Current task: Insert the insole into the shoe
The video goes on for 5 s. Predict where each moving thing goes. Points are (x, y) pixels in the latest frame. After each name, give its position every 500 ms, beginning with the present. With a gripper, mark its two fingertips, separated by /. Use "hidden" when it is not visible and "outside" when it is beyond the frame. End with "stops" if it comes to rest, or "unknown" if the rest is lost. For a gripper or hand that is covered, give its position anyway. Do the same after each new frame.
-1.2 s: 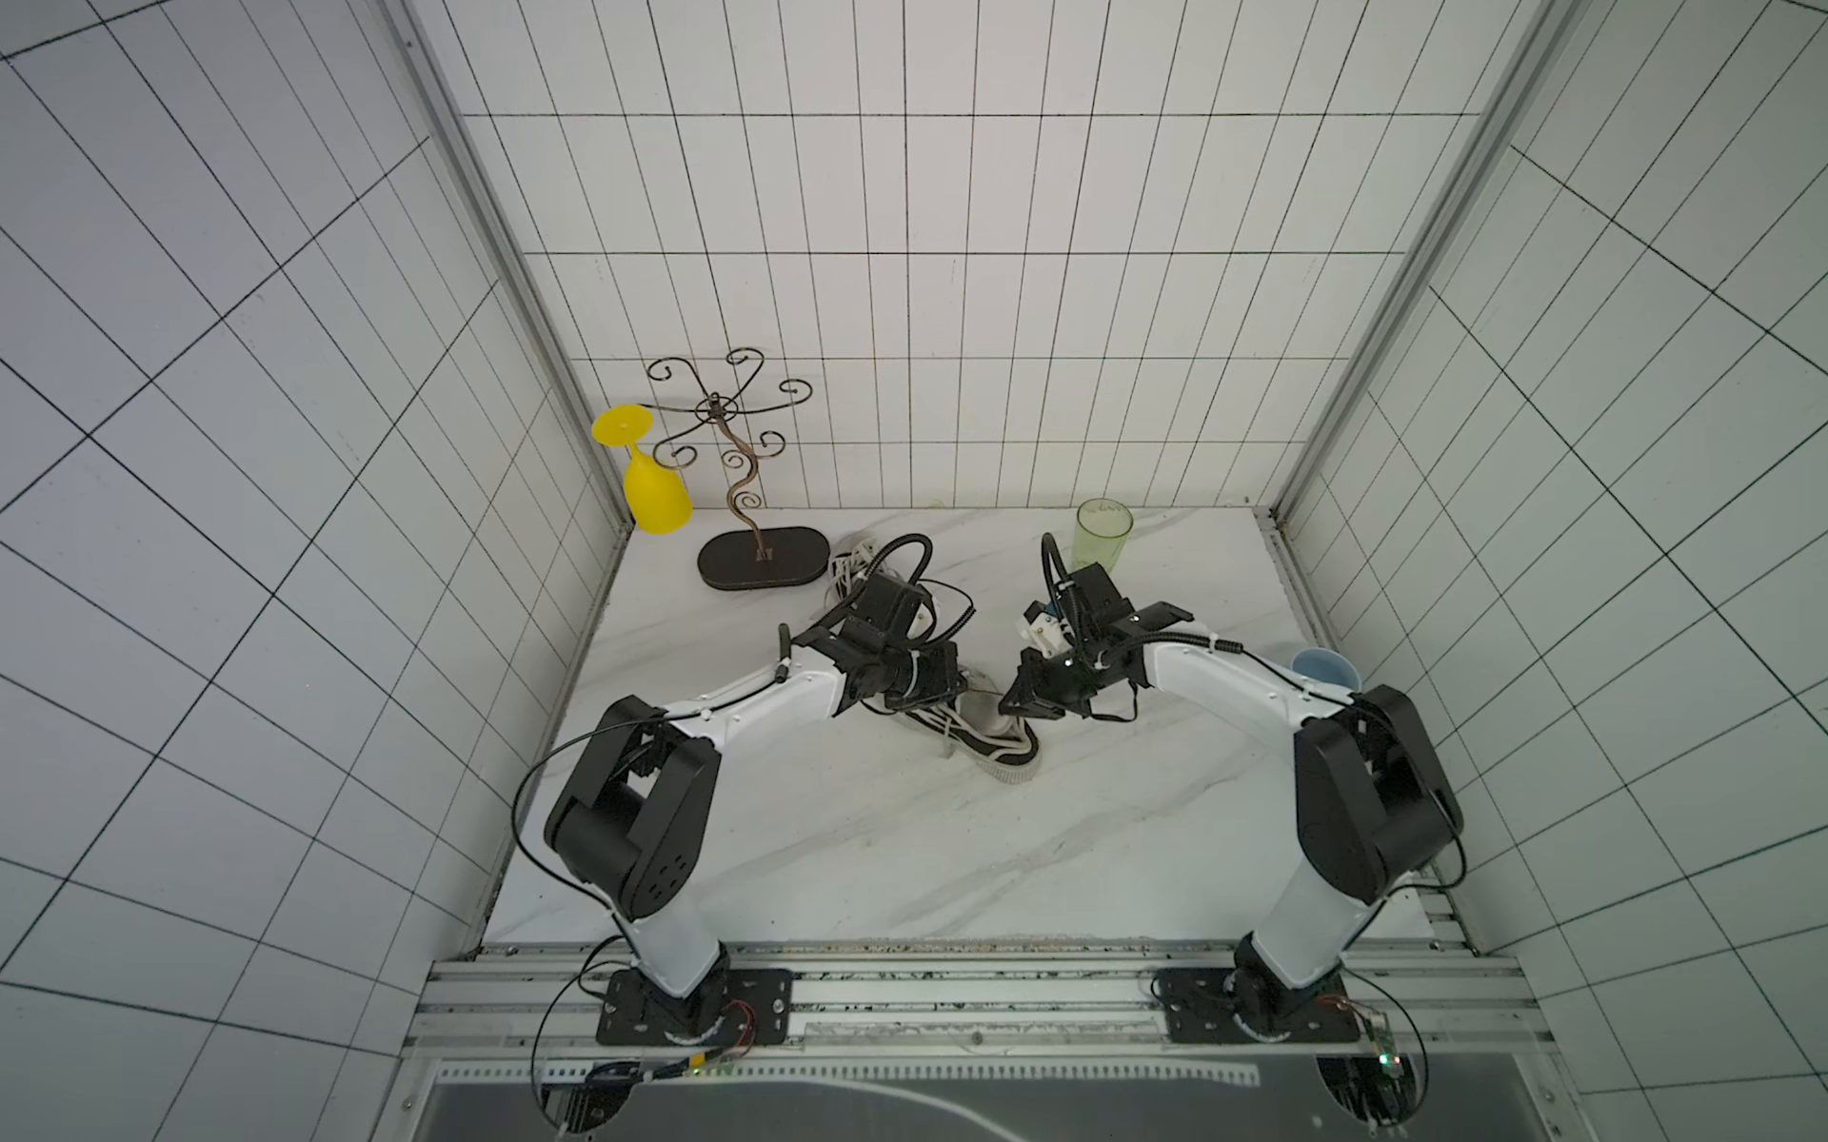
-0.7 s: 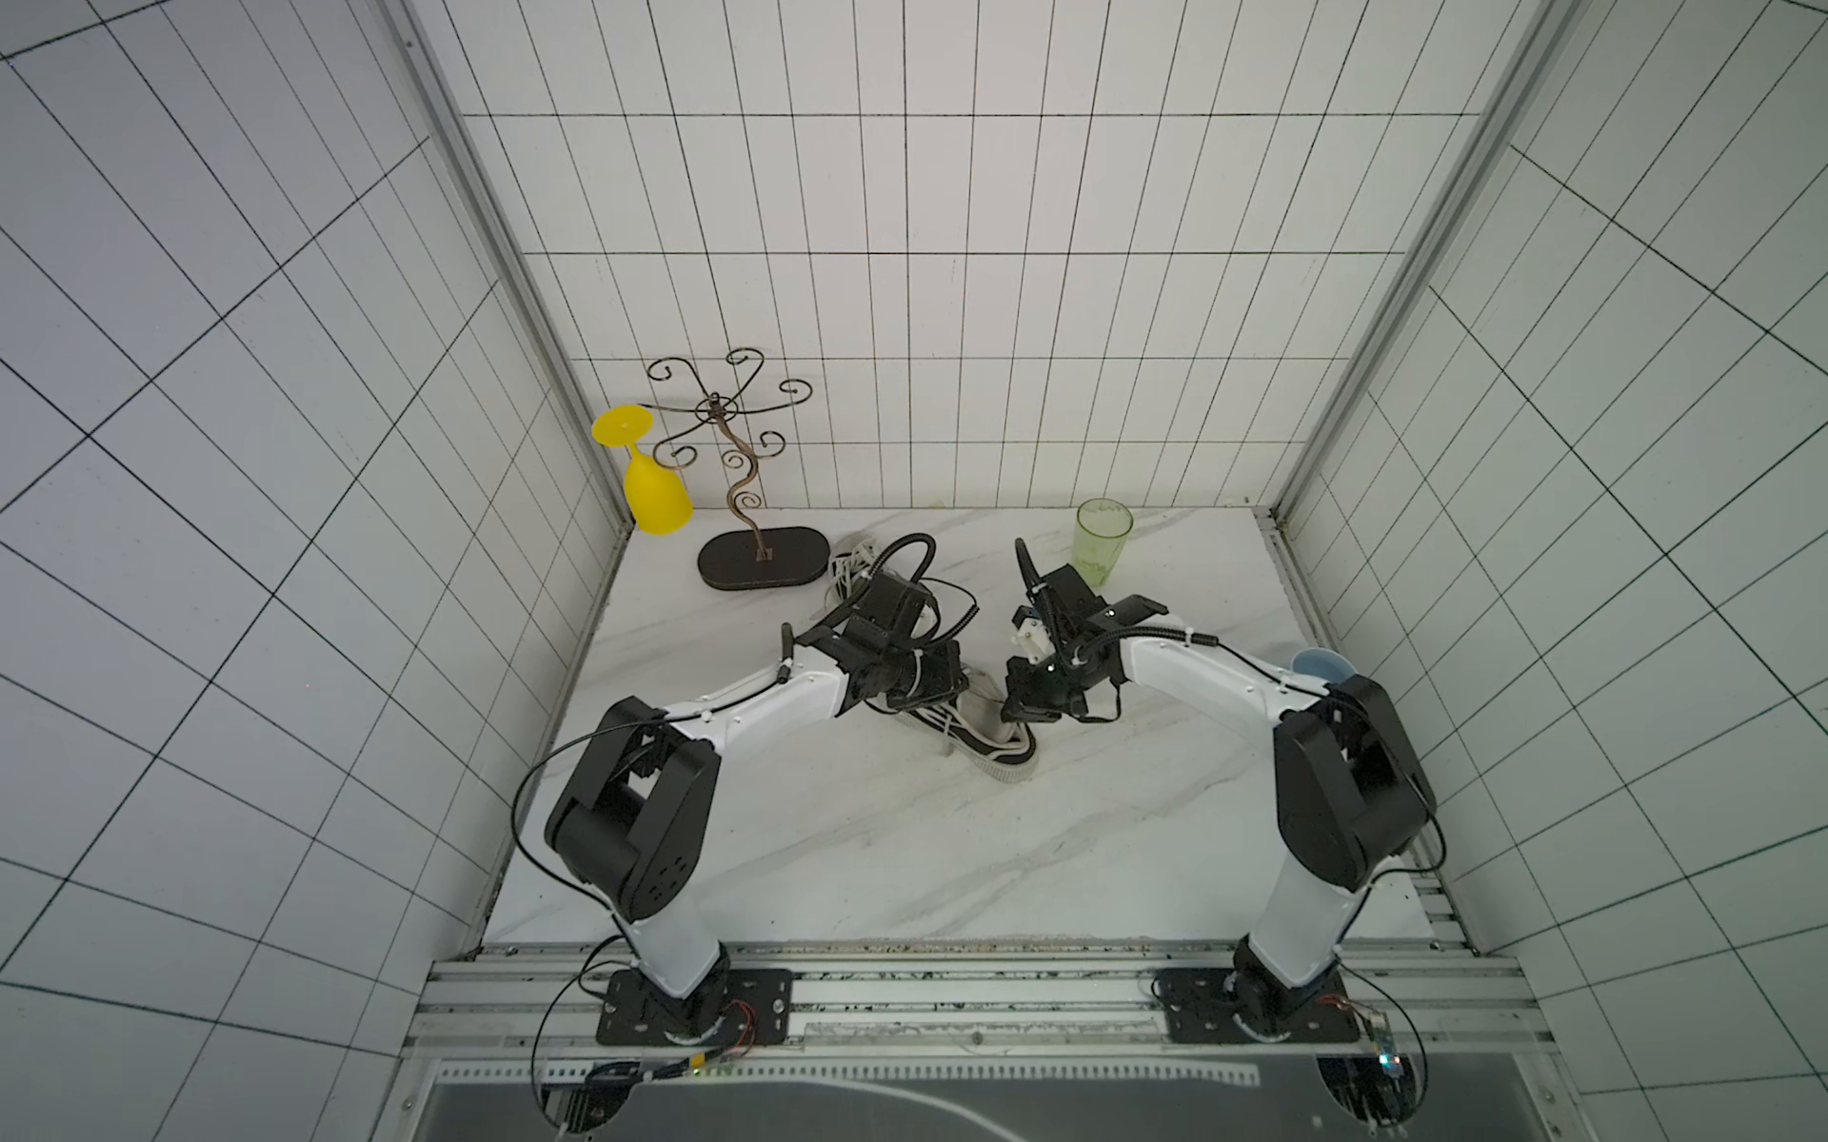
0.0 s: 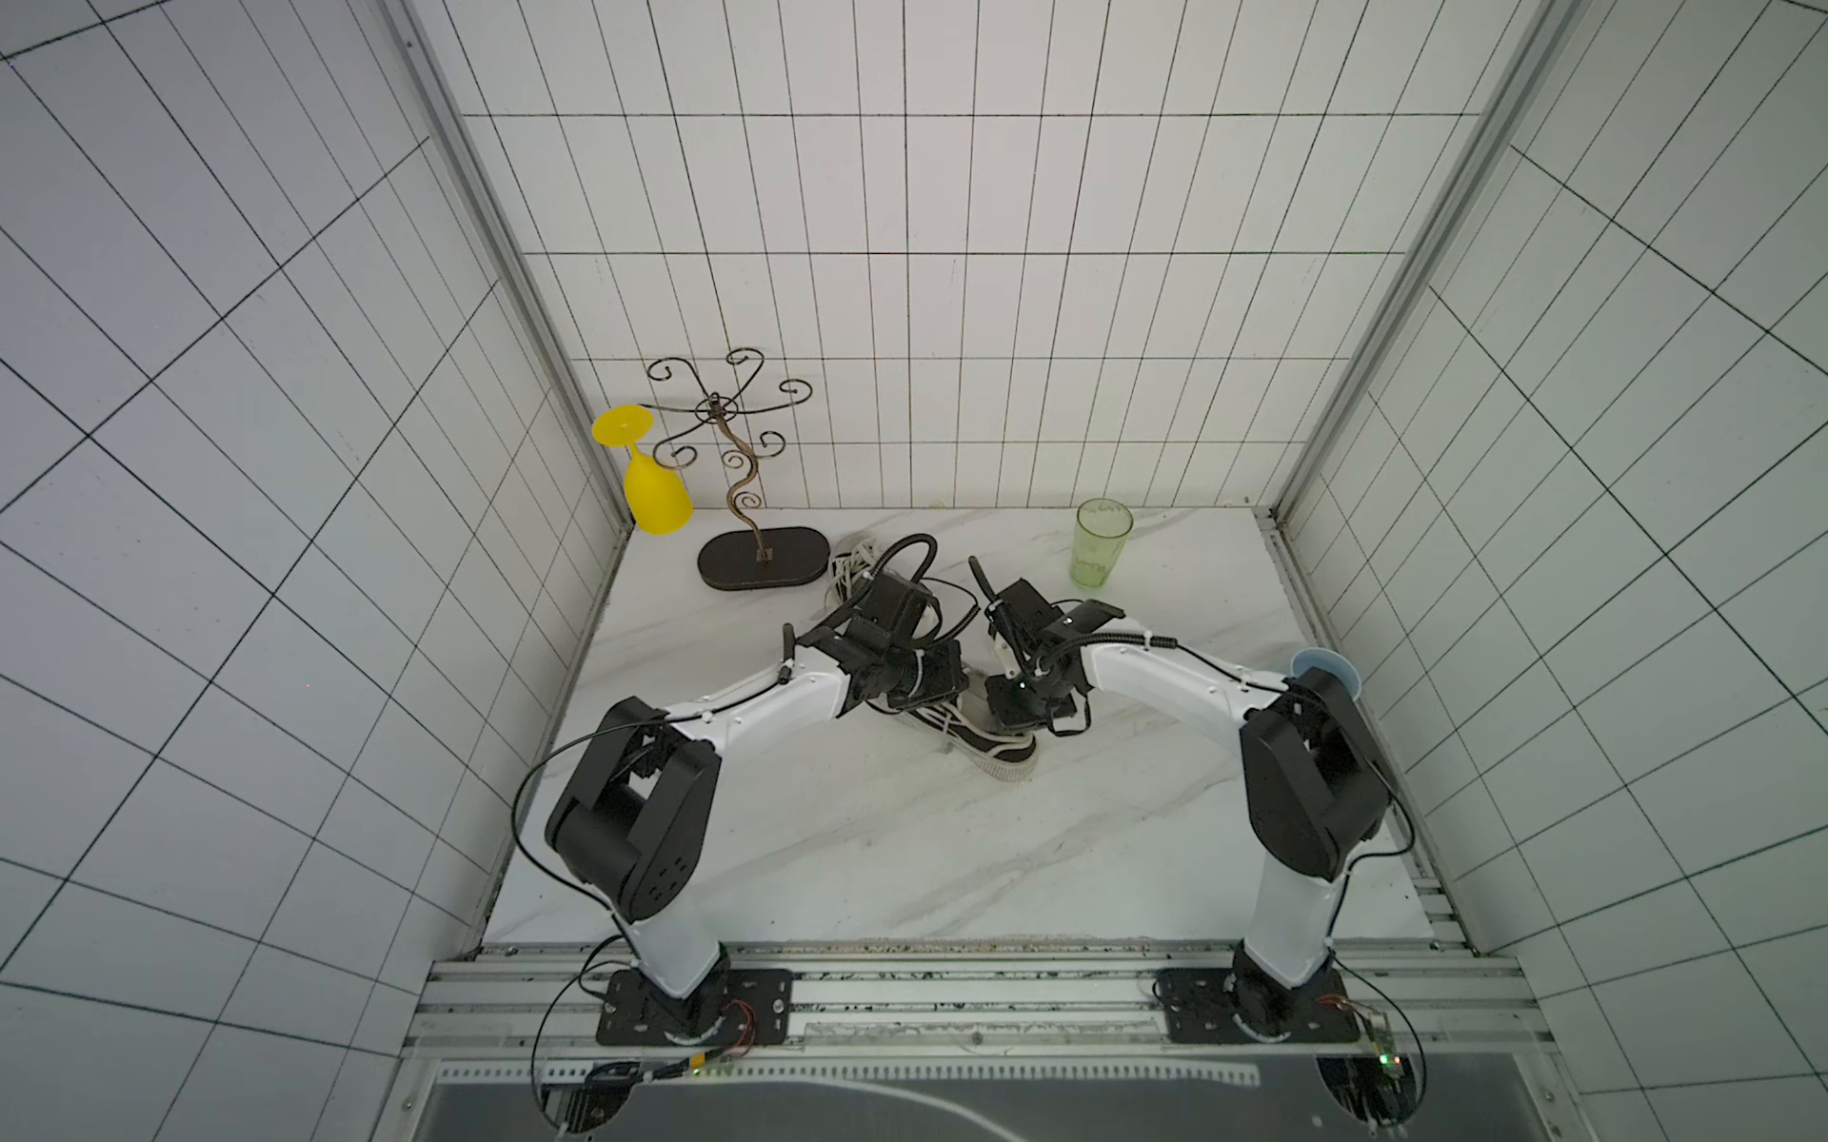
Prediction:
black sneaker with white laces: (968, 717) (976, 719) (979, 722) (983, 718) (984, 718) (983, 721) (988, 719) (1000, 715) (1021, 705) stops
grey insole: (977, 702) (984, 703) (992, 705) (997, 702) (998, 701) (999, 702) (1002, 702) (1012, 703) (1028, 703) stops
left gripper: (945, 708)/(965, 685) (941, 719)/(968, 693) (929, 737)/(968, 705) (931, 729)/(971, 699) (933, 731)/(974, 701) (933, 738)/(976, 706) (940, 737)/(982, 702) (955, 722)/(994, 692) (982, 695)/(1013, 673) stops
right gripper: (991, 711)/(1008, 725) (992, 710)/(1008, 724) (1009, 691)/(1023, 705) (1035, 694)/(1051, 707) (1034, 702)/(1050, 715) (1033, 697)/(1047, 708) (1037, 700)/(1053, 711) (1049, 705)/(1064, 717) (1069, 705)/(1082, 717) (1055, 706)/(1069, 718) (1045, 704)/(1059, 717)

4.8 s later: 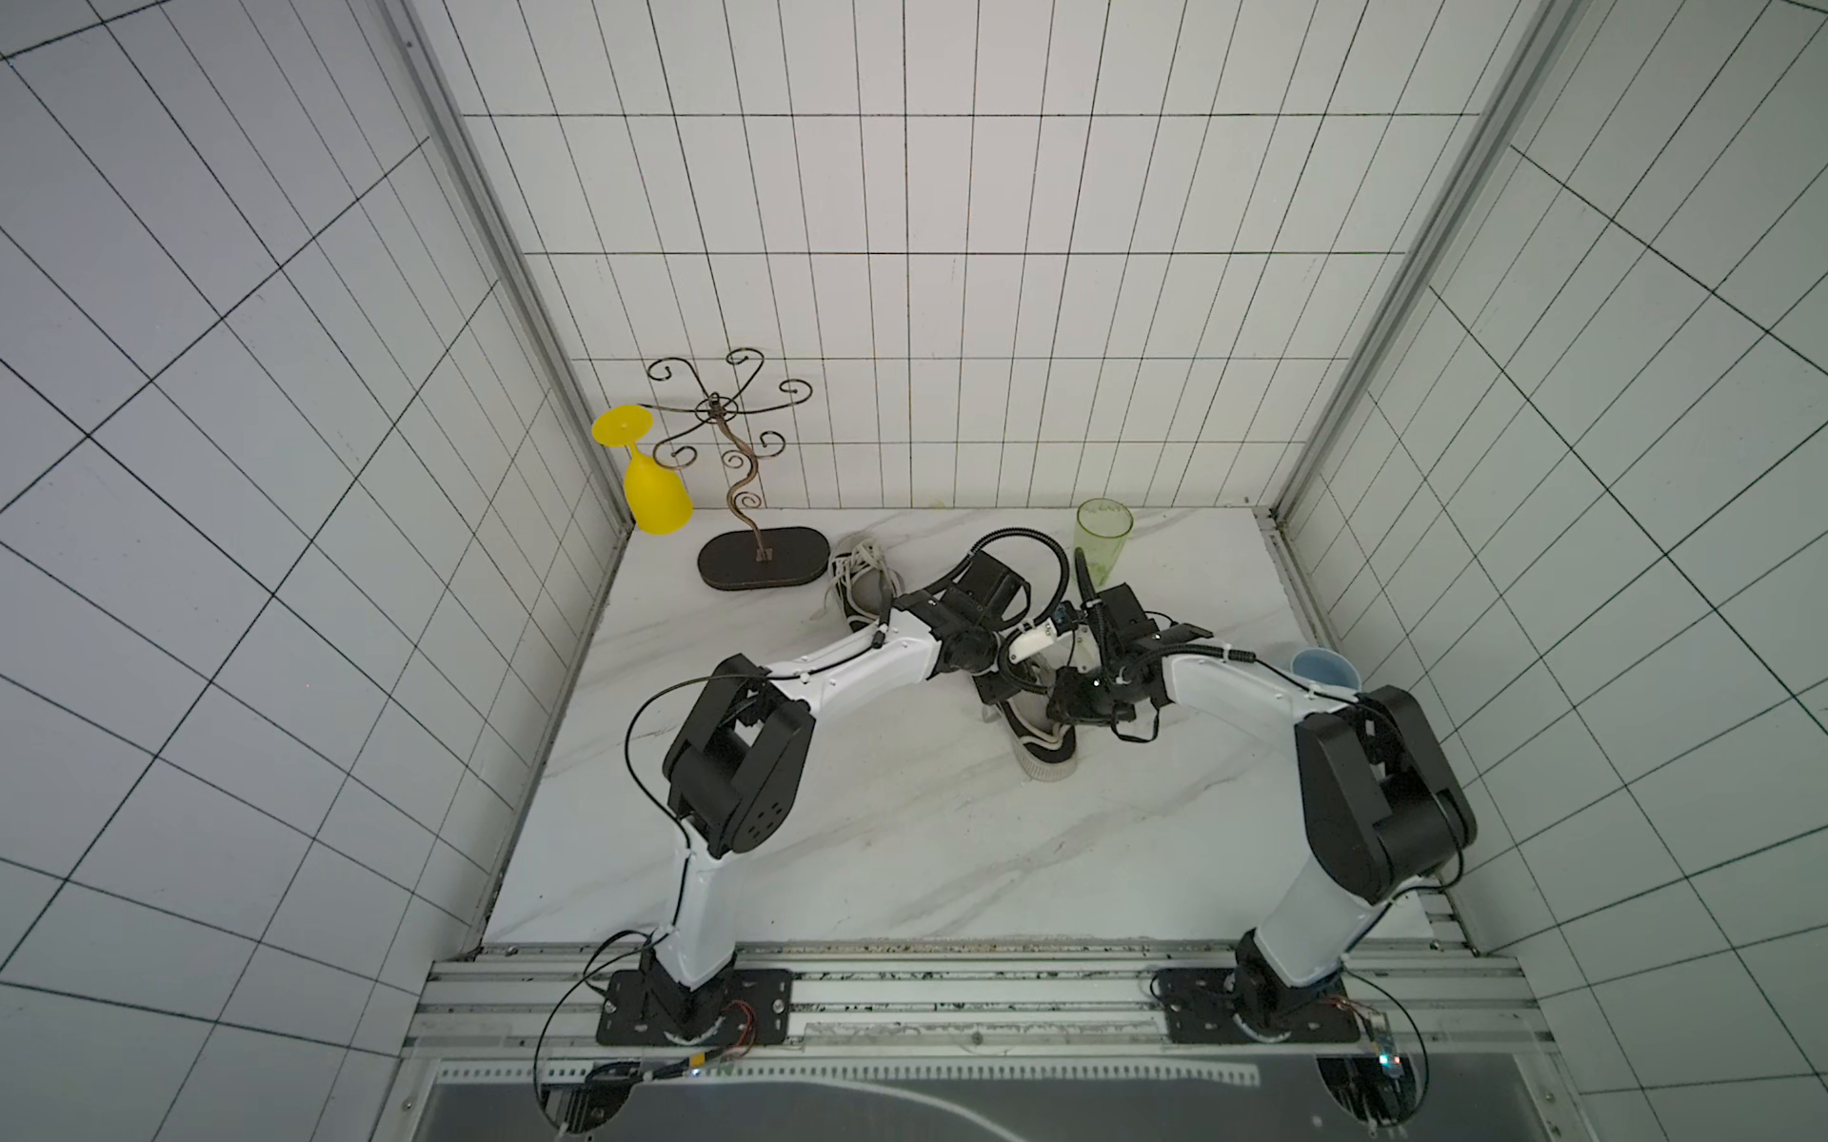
black sneaker with white laces: (1031, 705) (1024, 703) (980, 642) (950, 600) (943, 590) (951, 594) stops
grey insole: (1037, 705) (1030, 703) (985, 648) (954, 603) (945, 593) (951, 600) stops
left gripper: (1000, 705)/(1034, 685) (973, 669)/(998, 642) (860, 674)/(874, 654) (848, 647)/(863, 620) (853, 628)/(867, 600) (877, 625)/(888, 600) (868, 622)/(880, 597) (860, 628)/(868, 600) (812, 676)/(813, 629) (769, 702)/(766, 656) (785, 694)/(780, 648)
right gripper: (1045, 708)/(1060, 719) (1043, 699)/(1057, 713) (1002, 651)/(1017, 668) (966, 608)/(976, 625) (955, 599)/(965, 616) (960, 600)/(968, 620) (960, 591)/(968, 611) (985, 560)/(994, 588) (1119, 619)/(1115, 663) (1183, 647)/(1170, 693) (1185, 665)/(1174, 711)

